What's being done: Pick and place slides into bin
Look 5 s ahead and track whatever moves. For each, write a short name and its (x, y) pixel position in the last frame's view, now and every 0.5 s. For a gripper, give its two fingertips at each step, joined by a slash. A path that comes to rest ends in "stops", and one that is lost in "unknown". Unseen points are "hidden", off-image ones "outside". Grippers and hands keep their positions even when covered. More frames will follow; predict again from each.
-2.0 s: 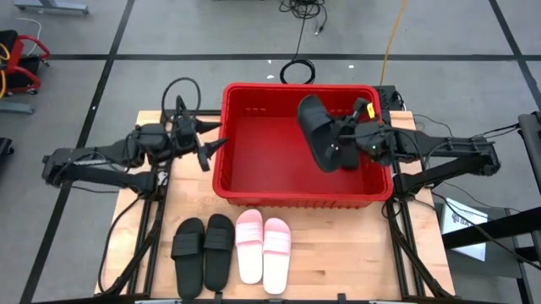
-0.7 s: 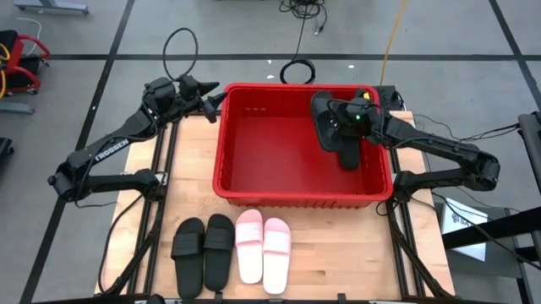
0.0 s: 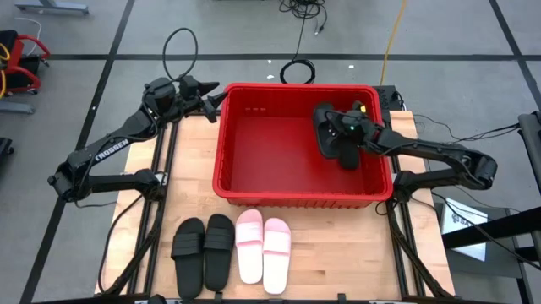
left gripper: (220, 84)/(227, 93) (220, 84)/(227, 93) (221, 84)/(228, 94) (222, 86)/(230, 96) (223, 87)/(230, 97) (224, 87)/(231, 98) (224, 88)/(232, 99) (225, 89)/(232, 100) (227, 93)/(234, 104) stops
right gripper: (329, 124)/(329, 129) (326, 126)/(326, 131) (325, 127)/(325, 132) (325, 128)/(325, 133) (326, 129)/(326, 134) (326, 130)/(326, 135) (326, 130)/(326, 136) (328, 126)/(325, 139) (330, 126)/(327, 140) stops

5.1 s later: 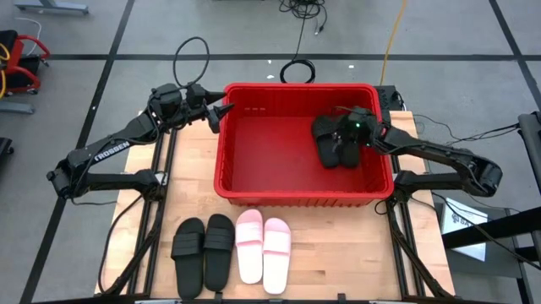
left gripper: (227, 94)/(235, 104) (227, 105)/(231, 118) (224, 125)/(227, 141) (228, 152)/(229, 171) (234, 182)/(235, 201) (243, 205)/(242, 224) (253, 223)/(251, 242) (266, 236)/(264, 255) (273, 242)/(273, 260) (271, 239)/(270, 257) (270, 237)/(270, 253)
right gripper: (334, 122)/(330, 137) (334, 121)/(329, 135) (323, 133)/(319, 148) (314, 158)/(312, 171) (309, 180)/(311, 192) (304, 197)/(307, 209) (301, 203)/(303, 216) (301, 203)/(303, 216) (302, 200)/(305, 213) (305, 193)/(307, 205) (305, 193)/(307, 205)

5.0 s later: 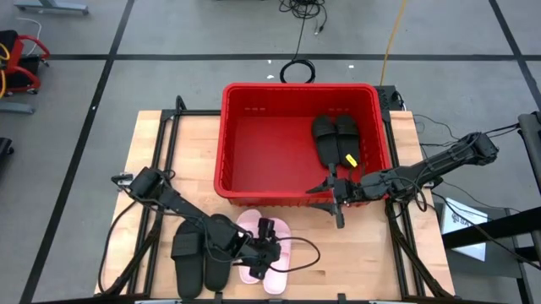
pink slide: (276, 256) (276, 254) (277, 251) (277, 259) (274, 258) (267, 252) (266, 242) (271, 232) (276, 223) (279, 217) (279, 211)
left gripper: (270, 237)/(270, 253) (270, 237)/(270, 249) (270, 238)/(270, 244) (272, 245)/(272, 250) (270, 245)/(269, 251) (264, 240)/(264, 245) (264, 230)/(264, 235) (268, 219)/(268, 225) (272, 213)/(272, 218) (274, 207)/(274, 213) (274, 202)/(274, 207)

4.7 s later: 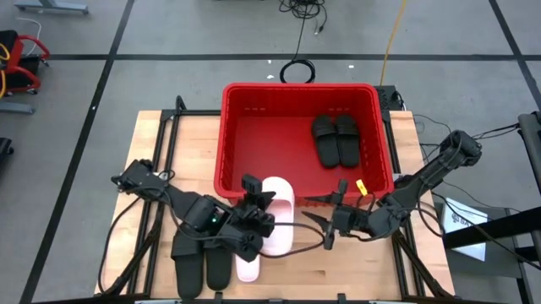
pink slide: (278, 216) (280, 208) (282, 212) (280, 208) (279, 200) (281, 199) (281, 198) (284, 191) (296, 169) (312, 137) (317, 116)
left gripper: (273, 207)/(273, 212) (274, 198)/(274, 203) (276, 201)/(276, 206) (276, 199)/(276, 204) (277, 199)/(278, 205) (280, 198)/(280, 207) (281, 195)/(282, 210) (270, 179)/(272, 197) (240, 142)/(246, 159) (226, 103)/(233, 118) (236, 68)/(239, 80)
right gripper: (304, 198)/(301, 211) (305, 199)/(301, 213) (299, 197)/(296, 211) (291, 188)/(286, 201) (290, 184)/(286, 197) (291, 182)/(289, 192) (290, 184)/(289, 189) (294, 178)/(293, 183) (309, 158)/(308, 163) (324, 126)/(324, 130) (326, 104)/(325, 108)

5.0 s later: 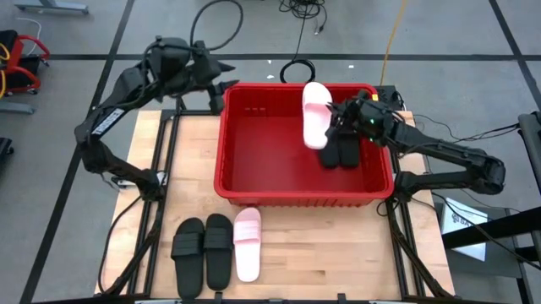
pink slide: (317, 116) (314, 128) (309, 132) (306, 135) (305, 136) (304, 138) (305, 142) stops
left gripper: (236, 68)/(239, 80) (243, 74)/(247, 85) (237, 79)/(242, 89) (233, 83)/(239, 92) (235, 85)/(240, 94) (237, 87)/(241, 96) (237, 87)/(241, 96) (237, 87)/(241, 96) (237, 88)/(242, 98) stops
right gripper: (326, 104)/(325, 108) (324, 117)/(323, 121) (318, 121)/(317, 125) (314, 124)/(313, 128) (312, 124)/(311, 129) (311, 125)/(310, 130) (313, 126)/(310, 134) stops

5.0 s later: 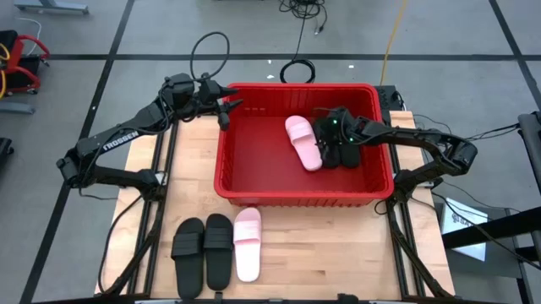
left gripper: (239, 90)/(243, 101) (239, 90)/(243, 101) (239, 90)/(243, 101) (239, 90)/(243, 101) (237, 95)/(241, 105) (236, 117)/(239, 129) (236, 139)/(236, 154) (238, 167)/(237, 183) (244, 202)/(242, 219) (248, 230)/(246, 245) (247, 230)/(246, 246)
right gripper: (315, 123)/(314, 136) (311, 124)/(310, 137) (306, 126)/(306, 138) (301, 128)/(300, 139) (301, 128)/(299, 139) (303, 129)/(301, 140) (306, 129)/(304, 140) (305, 141)/(305, 153) (301, 166)/(305, 179) (302, 182)/(305, 195) (302, 183)/(305, 195)

